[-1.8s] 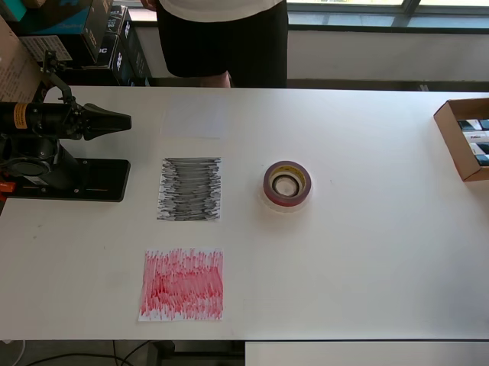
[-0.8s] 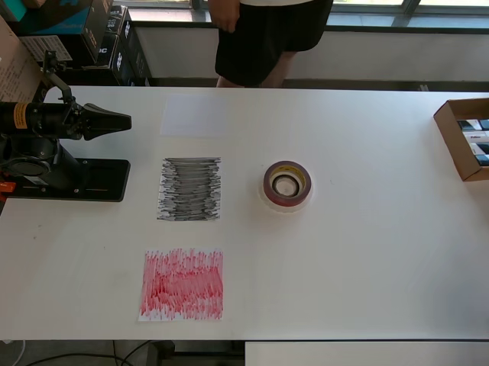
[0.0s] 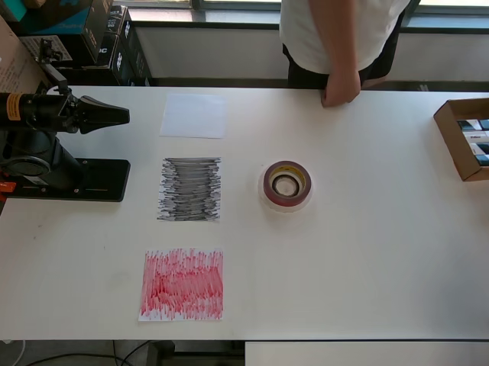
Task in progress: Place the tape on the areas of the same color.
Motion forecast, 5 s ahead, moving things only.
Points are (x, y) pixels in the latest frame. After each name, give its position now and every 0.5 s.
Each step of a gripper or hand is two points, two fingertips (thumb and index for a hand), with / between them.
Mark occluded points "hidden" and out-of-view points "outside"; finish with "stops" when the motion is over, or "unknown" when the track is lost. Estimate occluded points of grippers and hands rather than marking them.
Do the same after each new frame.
hand on the left: (322, 98)/(325, 106) (326, 95)/(328, 104) (320, 103)/(318, 116) (320, 103)/(318, 115) (325, 101)/(326, 108) (343, 43)/(348, 45) outside (227, 11)/(219, 11) (214, 19)/(205, 22) (208, 30)/(198, 33) (216, 39)/(207, 40)
hand on the right: outside outside outside outside outside (416, 2)/(419, 5) (416, 2)/(416, 9) (363, 8)/(364, 14) (344, 18)/(342, 26) (349, 37)/(347, 48) (375, 65)/(375, 83)
robot's right gripper: (127, 115)/(127, 115) (146, 57)/(146, 57) (238, 50)/(238, 51) (278, 101)/(278, 101) (260, 113)/(260, 113) (263, 152)/(263, 152) (277, 170)/(276, 170) (276, 175)/(276, 175) (276, 176)/(276, 176) (279, 172)/(279, 172) (280, 178)/(280, 178)

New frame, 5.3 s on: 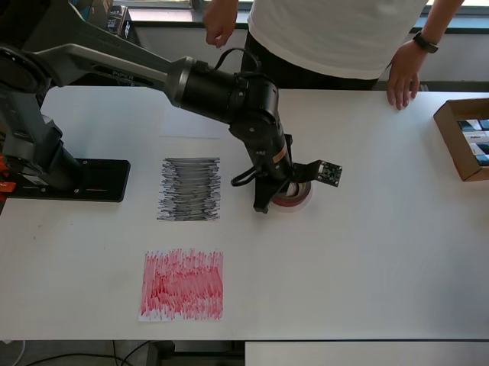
red tape roll: (287, 184) (287, 184) (287, 184) (287, 184) (287, 184) (287, 183) (288, 181) (288, 180) (286, 167) (272, 185) (211, 225)
hand on the left: (222, 45)/(212, 43) (225, 52)/(216, 51) (229, 59)/(220, 59) (231, 61)/(222, 61) (232, 61)/(223, 61) (232, 61)/(223, 61) (232, 61)/(223, 60) (232, 60)/(223, 60) (234, 61)/(225, 61) (235, 63)/(226, 63) (239, 68)/(229, 69)
robot's right gripper: (282, 189)/(281, 191) (286, 189)/(284, 199) (285, 190)/(283, 201) (287, 193)/(285, 204) (289, 194)/(287, 205) (288, 195)/(285, 206) (286, 199)/(285, 203) (285, 196)/(284, 200) (277, 161)/(277, 165) (274, 197)/(273, 201) (203, 239)/(202, 245)

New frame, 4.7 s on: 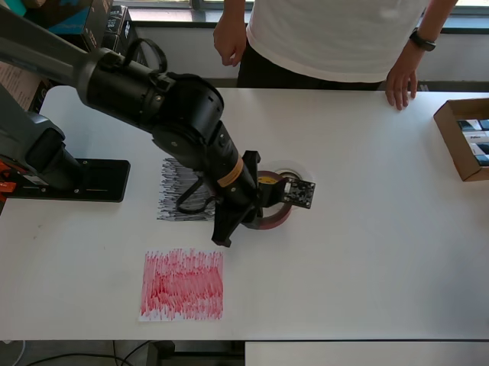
red tape roll: (264, 201) (176, 241) (174, 264) (178, 278) (184, 283) stops
hand on the left: (235, 64)/(226, 64) (241, 71)/(231, 72) (240, 70)/(231, 71) (239, 69)/(230, 71) (239, 69)/(230, 70) (239, 69)/(231, 70) (239, 69)/(231, 70) (239, 69)/(231, 70) (240, 70)/(232, 72) (244, 70)/(235, 74) (251, 75)/(243, 80)
robot's right gripper: (258, 214)/(257, 219) (167, 255)/(165, 261) (157, 286)/(154, 292) (171, 300)/(169, 306) (175, 303)/(172, 309) (176, 304)/(174, 310) (179, 299)/(176, 309) (201, 276)/(198, 287) (245, 203)/(243, 212) (288, 180)/(286, 188) (283, 183)/(280, 191)

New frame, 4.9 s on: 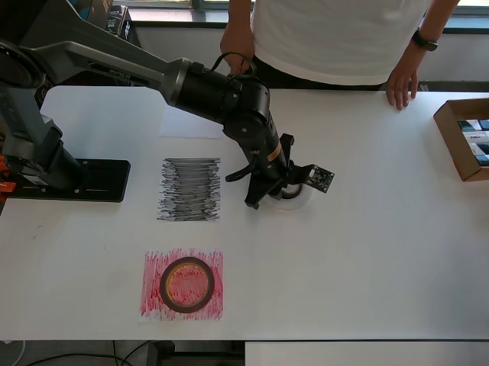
small black tape roll: (289, 185) (297, 169) (306, 153) (308, 149) (308, 149) (308, 149) (308, 149) (307, 150) (302, 152) (292, 156) (283, 159)
hand on the left: (244, 72)/(235, 76) (278, 88)/(275, 97) (312, 104)/(315, 117) (247, 63)/(238, 67) (244, 54)/(235, 58) (243, 52)/(234, 56) (242, 52)/(233, 56) (241, 55)/(233, 58) (241, 57)/(232, 60) stops
hand on the right: (387, 82)/(392, 105) (378, 81)/(392, 105) (369, 80)/(391, 104) (361, 82)/(392, 104) stops
robot's right gripper: (282, 184)/(279, 192) (284, 174)/(280, 181) (283, 178)/(279, 185) (289, 159)/(286, 166) (310, 143)/(308, 149) (313, 138)/(310, 145) (308, 146)/(305, 152) (304, 152)/(301, 158) (303, 154)/(302, 157) (311, 141)/(310, 144) (290, 156)/(290, 160)

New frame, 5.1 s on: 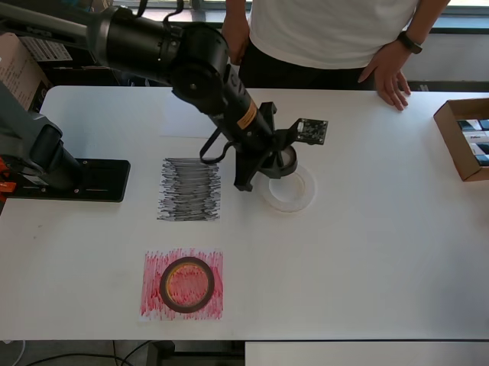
small black tape roll: (281, 160) (204, 189) (183, 186) (189, 187) (190, 188) (190, 189) (223, 182) (276, 177) (285, 186) stops
hand on the left: (240, 61)/(233, 64) (240, 61)/(234, 65) (241, 62)/(235, 66) (241, 63)/(235, 67) (234, 96)/(224, 104) (226, 129)/(212, 142) (237, 150)/(234, 164) (269, 119)/(276, 131) (262, 57)/(257, 64) (242, 43)/(237, 47) (243, 29)/(239, 34)
hand on the right: (358, 82)/(392, 104) (358, 82)/(392, 104) (358, 82)/(392, 104) (359, 82)/(392, 104) (360, 81)/(392, 104) (361, 80)/(391, 104) (359, 79)/(391, 104) (356, 79)/(391, 104) (356, 80)/(391, 104) (356, 80)/(391, 104) (369, 68)/(387, 92)
robot's right gripper: (276, 167)/(275, 171) (202, 196)/(201, 199) (184, 190)/(183, 193) (190, 191)/(190, 194) (191, 191)/(191, 194) (191, 188)/(191, 197) (209, 180)/(210, 190) (251, 169)/(250, 179) (291, 181)/(288, 191) (292, 182)/(289, 191) (293, 161)/(292, 170)

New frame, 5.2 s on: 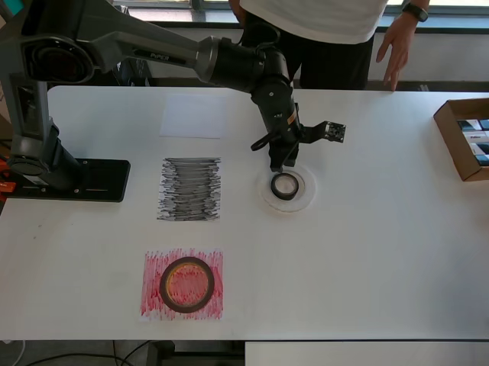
small black tape roll: (285, 186) (285, 186) (285, 186) (285, 186) (286, 186) (287, 187) (288, 186) (289, 185) (290, 178) (292, 172) (251, 162)
hand on the left: (245, 20)/(241, 24) (271, 2)/(267, 5) (293, 4)/(288, 7) (318, 8)/(312, 14) (321, 8)/(315, 15) stops
hand on the right: (377, 62)/(384, 84) (381, 4)/(384, 7) (415, 17)/(413, 24) (430, 28)/(426, 37) (434, 28)/(429, 38) stops
robot's right gripper: (292, 151)/(291, 160) (294, 162)/(292, 170) (293, 173)/(291, 181) (292, 175)/(289, 184) (294, 176)/(291, 184) (296, 178)/(294, 186) (295, 171)/(292, 179) (294, 174)/(293, 176) (298, 173)/(297, 176) (296, 157)/(295, 160) (254, 146)/(254, 149)

